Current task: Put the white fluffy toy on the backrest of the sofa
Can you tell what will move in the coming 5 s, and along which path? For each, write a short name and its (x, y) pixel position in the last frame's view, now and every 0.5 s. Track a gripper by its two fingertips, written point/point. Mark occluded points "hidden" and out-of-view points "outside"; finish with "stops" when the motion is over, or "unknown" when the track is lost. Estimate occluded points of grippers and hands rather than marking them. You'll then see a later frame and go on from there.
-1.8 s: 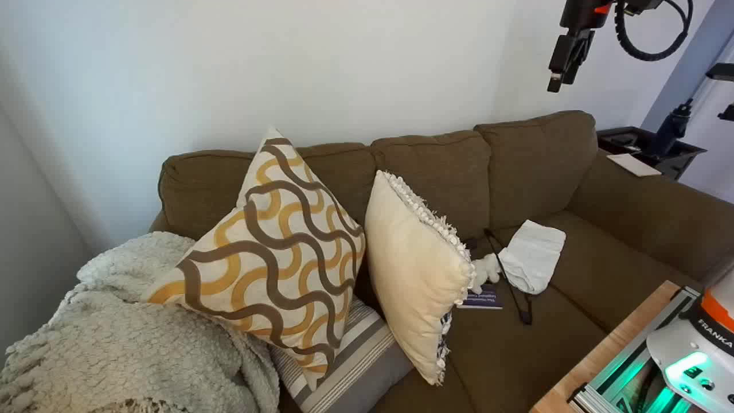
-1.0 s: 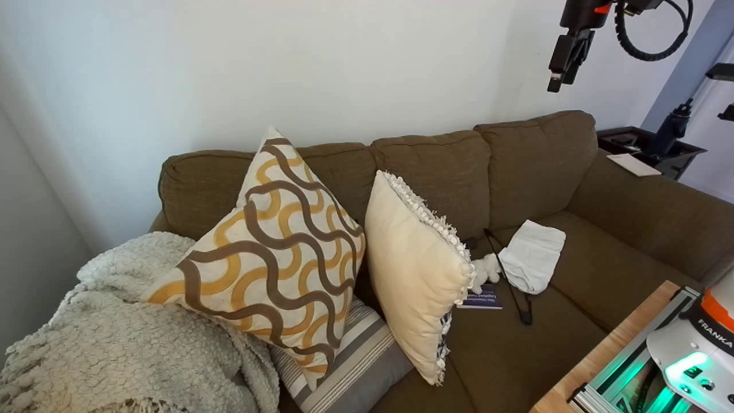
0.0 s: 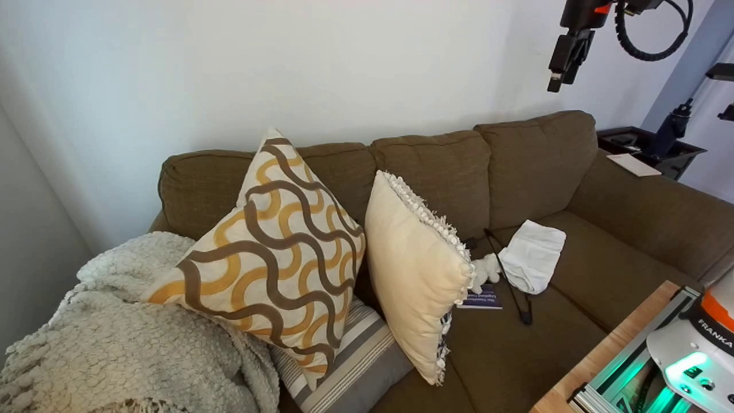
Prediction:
gripper: (568, 84)/(555, 92) (568, 84)/(555, 92) (568, 84)/(555, 92) (568, 84)/(555, 92) (568, 84)/(555, 92) (568, 84)/(555, 92) (568, 85)/(554, 93) (566, 145)/(549, 153) (586, 207)/(565, 221) (591, 215)/(567, 228) (569, 227)/(539, 233)

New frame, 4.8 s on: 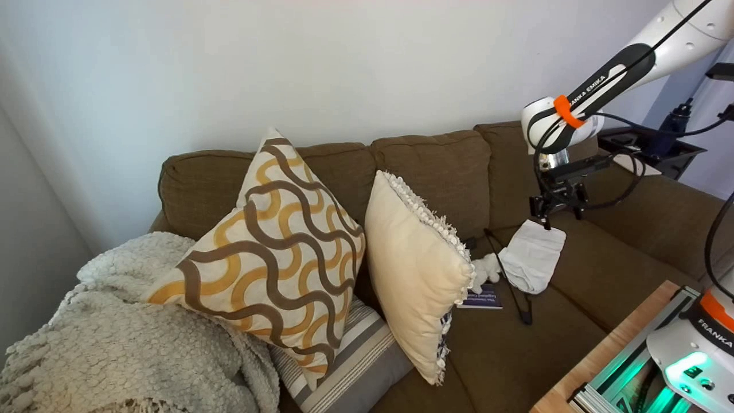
white fluffy toy: (485, 270) (485, 270) (485, 270) (485, 270) (485, 270) (483, 269) (482, 268) (495, 216) (507, 163) (506, 129) (496, 107)
gripper: (578, 220)/(550, 229) (551, 228)/(521, 231) (533, 229)/(504, 227) (497, 248)/(474, 238) (487, 265)/(466, 255) (479, 272)/(466, 267) (476, 265)/(474, 264) (474, 224)/(472, 223) (501, 169)/(499, 168) (514, 136)/(512, 134) (491, 104)/(490, 102)

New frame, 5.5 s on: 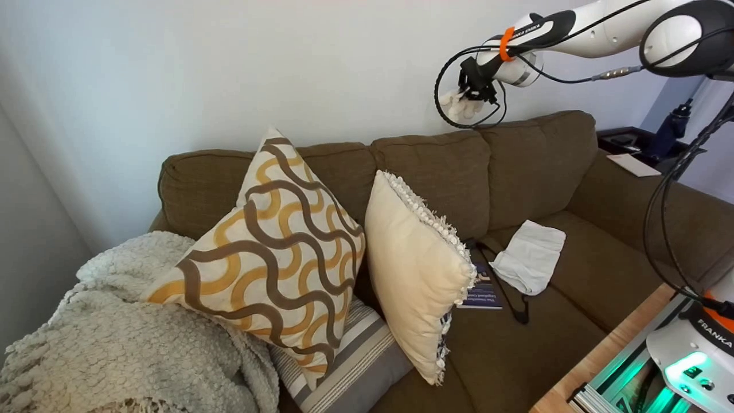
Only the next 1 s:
white fluffy toy: (461, 104) (449, 125) (445, 133)
gripper: (460, 99)/(458, 98) (451, 117)/(449, 114) (459, 115)/(449, 101)

